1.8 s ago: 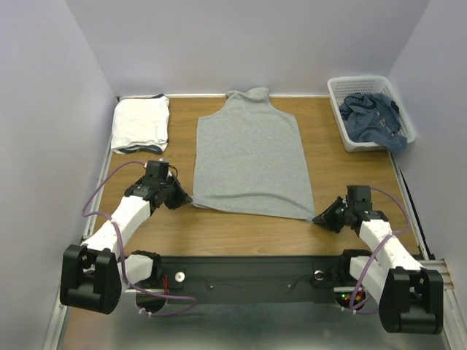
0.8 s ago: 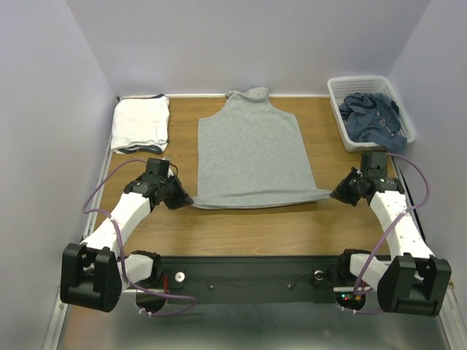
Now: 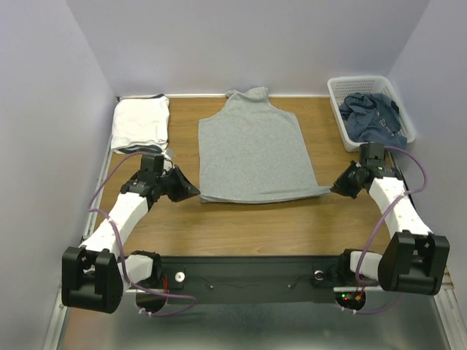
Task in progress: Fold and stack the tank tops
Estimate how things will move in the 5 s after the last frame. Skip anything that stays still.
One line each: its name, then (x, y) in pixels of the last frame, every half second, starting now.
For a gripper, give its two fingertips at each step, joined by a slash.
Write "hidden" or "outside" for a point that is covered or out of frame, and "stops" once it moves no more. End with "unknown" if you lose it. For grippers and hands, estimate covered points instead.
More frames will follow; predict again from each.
grey tank top: (254, 152) (254, 152) (255, 157) (255, 165) (255, 166) (255, 166) (255, 166) (259, 168) stops
robot's left gripper: (198, 192)/(199, 191) (200, 184)/(201, 184) (195, 203)/(197, 201) (189, 191)/(198, 185) (189, 131)/(197, 126) (187, 128)/(195, 124) (189, 127)/(196, 123) (191, 137)/(199, 133) (194, 139)/(202, 135) (193, 138)/(201, 134) (199, 134)/(199, 134)
robot's right gripper: (331, 190)/(331, 190) (326, 181)/(326, 181) (329, 192)/(330, 194) (317, 187)/(325, 194) (232, 193)/(238, 192) (197, 217)/(202, 215) (197, 226)/(203, 224) (222, 235)/(222, 235) (224, 237)/(224, 237) stops

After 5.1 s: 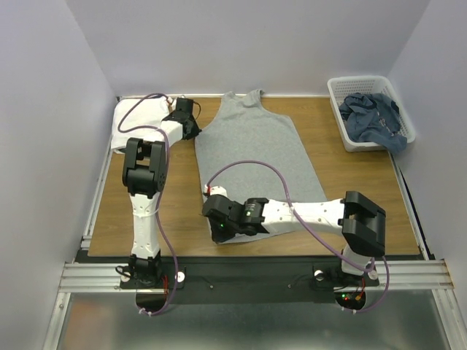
grey tank top: (258, 172) (242, 173) (245, 172) (249, 172) (251, 172) (252, 172) (252, 172) (252, 172) (244, 170) stops
robot's left gripper: (195, 134)/(195, 134) (179, 129)/(179, 129) (195, 115)/(195, 115) (208, 120)/(208, 120) (219, 122)/(219, 122) (216, 120)/(222, 118) (199, 122)/(202, 120) (207, 126)/(208, 126) (204, 122)/(206, 121) (198, 100)/(208, 95) (228, 153)/(239, 149)
robot's right gripper: (214, 238)/(214, 238) (195, 237)/(195, 237) (222, 227)/(222, 227) (236, 231)/(236, 231) (245, 234)/(246, 234) (244, 225)/(253, 225) (223, 222)/(229, 221) (222, 231)/(229, 229) (203, 236)/(212, 232) (246, 151)/(257, 153) (282, 120)/(290, 123)

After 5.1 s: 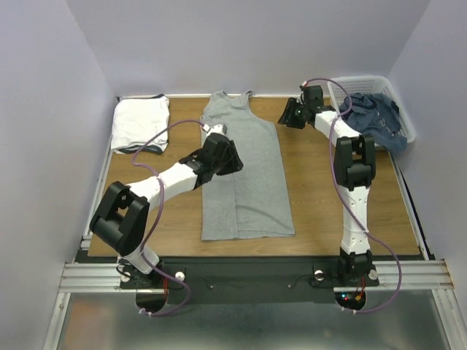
robot's left gripper: (232, 167)/(243, 164) (265, 200)/(275, 202) (284, 217)/(295, 220) (289, 228)/(300, 232) (292, 232)/(293, 233) (288, 236)/(288, 236) (285, 244)/(285, 244) (284, 243)/(284, 243) (268, 241)/(268, 241) (258, 242)/(258, 242) (248, 245)/(248, 245)
robot's right gripper: (278, 121)/(286, 124) (273, 124)/(280, 127) (271, 125)/(274, 125) (272, 125)/(272, 126) (272, 126)/(272, 126) (275, 125)/(275, 125) (287, 128)/(287, 128) (295, 128)/(295, 128) (283, 126)/(283, 126) (261, 116)/(261, 116) (253, 121)/(253, 121)

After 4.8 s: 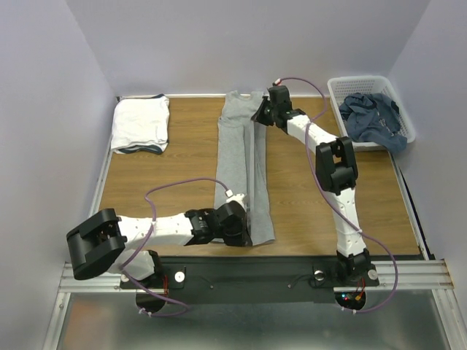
grey tank top: (243, 171) (242, 171) (242, 171) (242, 171) (242, 171) (242, 171) (242, 171) (242, 180) (241, 178) (240, 166) (240, 160)
robot's left gripper: (251, 243)/(251, 243) (247, 245)/(247, 245) (241, 240)/(246, 240) (212, 218)/(224, 212) (204, 235)/(217, 229) (209, 237)/(220, 231) (215, 237)/(218, 236) (225, 255)/(225, 255) (228, 245)/(228, 245) (220, 206)/(220, 206) (225, 177)/(225, 177)
robot's right gripper: (254, 117)/(254, 117) (249, 121)/(250, 122) (245, 120)/(251, 122) (263, 164)/(273, 167) (265, 221)/(277, 223) (265, 235)/(277, 237) (264, 239)/(270, 241) (272, 243)/(273, 243) (264, 240)/(264, 240) (261, 201)/(261, 201) (256, 176)/(257, 176)

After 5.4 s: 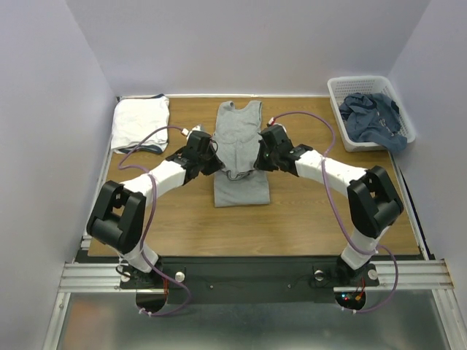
grey tank top: (240, 156) (240, 155) (239, 149) (238, 145) stops
robot's left gripper: (223, 165)/(223, 165) (223, 164)/(223, 164) (221, 154)/(221, 154) (220, 145)/(220, 145) (216, 144)/(222, 140) (209, 134)/(215, 130) (227, 169)/(229, 169) (227, 179)/(228, 179) (220, 176)/(228, 171) (210, 198)/(220, 192) (208, 191)/(216, 185)
robot's right gripper: (256, 165)/(257, 165) (256, 161)/(256, 161) (258, 157)/(258, 157) (255, 146)/(256, 146) (253, 143)/(260, 145) (251, 134)/(264, 138) (244, 143)/(252, 145) (253, 139)/(263, 142) (269, 154)/(281, 158) (266, 190)/(278, 195) (262, 187)/(272, 194)

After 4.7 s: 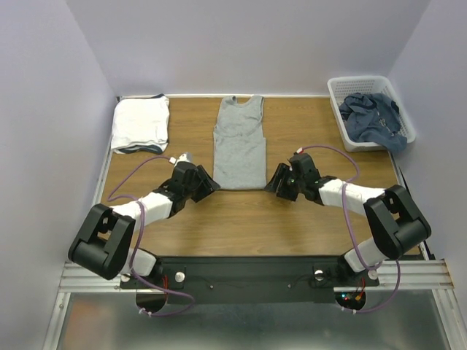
grey tank top: (240, 144) (240, 144) (240, 144) (241, 147) (249, 175) (252, 183) (252, 174) (249, 156) (248, 152) (248, 152) (249, 159)
robot's left gripper: (210, 192)/(219, 186) (209, 190)/(217, 185) (213, 187)/(219, 183) (220, 188)/(220, 188) (229, 220)/(229, 220) (235, 223)/(235, 223) (221, 169)/(221, 169) (230, 129)/(231, 128) (219, 118)/(227, 112) (209, 150)/(217, 145) (217, 183)/(227, 175)
robot's right gripper: (264, 189)/(276, 195) (260, 185)/(268, 191) (262, 185)/(268, 190) (266, 188)/(266, 188) (272, 215)/(272, 215) (280, 209)/(280, 209) (272, 167)/(272, 167) (277, 138)/(279, 139) (270, 124)/(284, 128) (258, 158)/(265, 159) (262, 176)/(268, 177)

